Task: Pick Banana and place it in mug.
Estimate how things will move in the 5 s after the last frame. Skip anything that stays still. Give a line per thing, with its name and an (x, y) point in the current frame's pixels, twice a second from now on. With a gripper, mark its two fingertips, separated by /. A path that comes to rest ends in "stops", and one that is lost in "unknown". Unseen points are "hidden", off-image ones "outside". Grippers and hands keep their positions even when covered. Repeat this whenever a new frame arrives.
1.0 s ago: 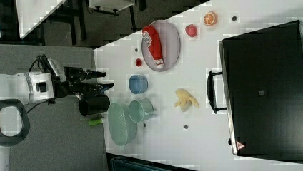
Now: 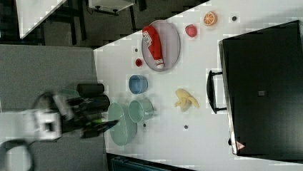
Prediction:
yellow peeled toy banana: (186, 99) (186, 99) (186, 99) (186, 99) (180, 99) (173, 99) (162, 100) (140, 108) (118, 115) (116, 113) (118, 110)
robot gripper: (108, 106)/(119, 121) (135, 100)/(147, 113) (161, 95)/(174, 105) (176, 95)/(188, 104) (173, 95)/(185, 103) (167, 95)/(177, 101) (157, 96)/(166, 102) (135, 103)/(143, 109) (112, 109)/(121, 116) (112, 108)/(119, 115) (115, 105)/(121, 112)

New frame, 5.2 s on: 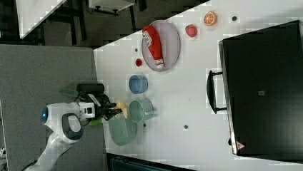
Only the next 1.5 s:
yellow peeled toy banana: (119, 109) (127, 111) (135, 112) (139, 113)
robot gripper: (116, 104)/(122, 111) (119, 103)/(126, 112) (121, 103)/(129, 113) (123, 102)/(132, 114)

